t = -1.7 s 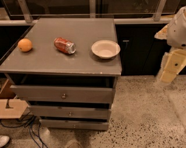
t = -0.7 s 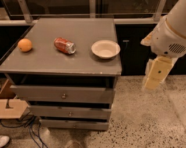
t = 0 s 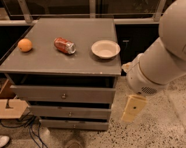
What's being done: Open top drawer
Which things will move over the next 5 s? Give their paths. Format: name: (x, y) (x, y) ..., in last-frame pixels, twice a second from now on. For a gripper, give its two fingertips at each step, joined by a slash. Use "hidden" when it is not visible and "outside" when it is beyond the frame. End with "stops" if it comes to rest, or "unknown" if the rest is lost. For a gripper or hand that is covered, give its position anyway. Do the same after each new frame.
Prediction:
robot gripper with yellow fingers: (126, 124)/(122, 67) (122, 128)/(119, 72) (113, 136)/(111, 82) (103, 140)/(102, 91) (98, 136)/(97, 92) (95, 131)/(95, 90) (93, 126)/(93, 88) (93, 119)/(93, 83) (91, 116)/(91, 82) (88, 115)/(87, 83) (86, 114)/(87, 86)

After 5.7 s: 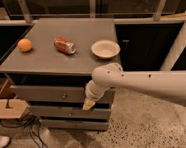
gray top drawer: (65, 89) (64, 89) (64, 89) (64, 90) (64, 91) (63, 93) (62, 94) stops
robot gripper with yellow fingers: (85, 109)/(86, 90) (86, 102)/(87, 94) (87, 100)/(87, 95) (87, 100)/(87, 95) (87, 100)/(87, 96) (86, 102)/(87, 97) (86, 103)/(87, 98) (87, 104)/(88, 99) stops

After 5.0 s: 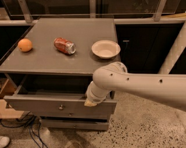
gray top drawer: (62, 95) (62, 96) (62, 96) (62, 96) (62, 96) (62, 96) (61, 97) (61, 98) stops
robot gripper with yellow fingers: (87, 105)/(88, 100) (88, 112)/(89, 94) (89, 121)/(90, 86) (92, 123)/(93, 88) (93, 119)/(94, 92) (94, 111)/(94, 99) (94, 110)/(95, 104) (95, 111)/(96, 105) (96, 112)/(96, 106) (96, 112)/(97, 106) (97, 113)/(97, 107)

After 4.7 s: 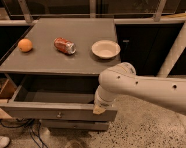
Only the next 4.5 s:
gray top drawer: (61, 99) (61, 99) (60, 99) (60, 100) (60, 101) (60, 102) (59, 103) stops
robot gripper with yellow fingers: (96, 112)/(97, 107) (97, 113)/(98, 108) (98, 113)/(99, 108) (98, 114)/(99, 109) (99, 115)/(100, 110) (100, 117)/(101, 112) (101, 118)/(101, 113) (101, 125)/(102, 107) (100, 131)/(102, 101) (100, 136)/(102, 98)

